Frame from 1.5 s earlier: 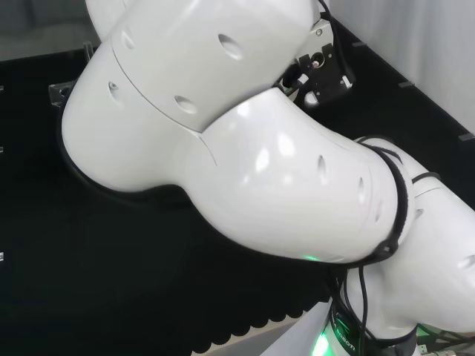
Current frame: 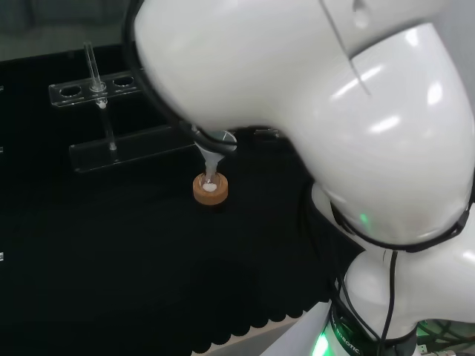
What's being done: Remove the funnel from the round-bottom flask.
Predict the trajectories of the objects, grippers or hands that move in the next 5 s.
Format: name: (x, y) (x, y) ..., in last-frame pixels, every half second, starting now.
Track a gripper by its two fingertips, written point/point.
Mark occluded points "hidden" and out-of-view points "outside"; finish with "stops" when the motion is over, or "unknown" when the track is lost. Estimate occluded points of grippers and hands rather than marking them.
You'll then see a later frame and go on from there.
robot gripper: (221, 105)/(260, 108) (217, 123)/(256, 123) (213, 141)/(252, 138) (210, 154)/(249, 149) (210, 160)/(248, 154) (209, 166)/(246, 160) (208, 166)/(241, 161) (205, 160)/(230, 156) (202, 153)/(222, 151) (204, 147)/(221, 145) (205, 134)/(222, 132)

